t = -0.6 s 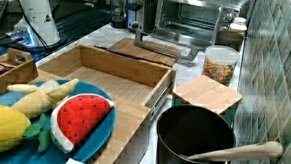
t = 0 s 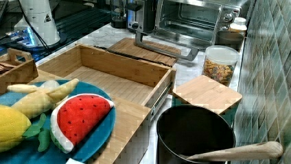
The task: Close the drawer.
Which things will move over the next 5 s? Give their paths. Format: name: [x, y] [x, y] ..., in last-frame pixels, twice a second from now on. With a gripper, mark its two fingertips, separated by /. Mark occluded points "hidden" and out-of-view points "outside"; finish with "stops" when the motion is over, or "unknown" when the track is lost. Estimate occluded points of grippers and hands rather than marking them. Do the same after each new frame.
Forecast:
wooden drawer with black handle: [110, 80] [110, 80] [110, 80] [110, 80] [110, 80] [110, 80] [109, 81] [106, 84] [93, 95] [80, 106] [77, 109]
black robot gripper: outside outside [163, 32]/[165, 31] [153, 40]/[155, 39] [136, 52]/[139, 51] [129, 58]/[132, 57] [130, 60]/[133, 59] [129, 62]/[132, 62] [120, 71]/[123, 70] [111, 80]/[113, 79] [107, 84]/[110, 83]

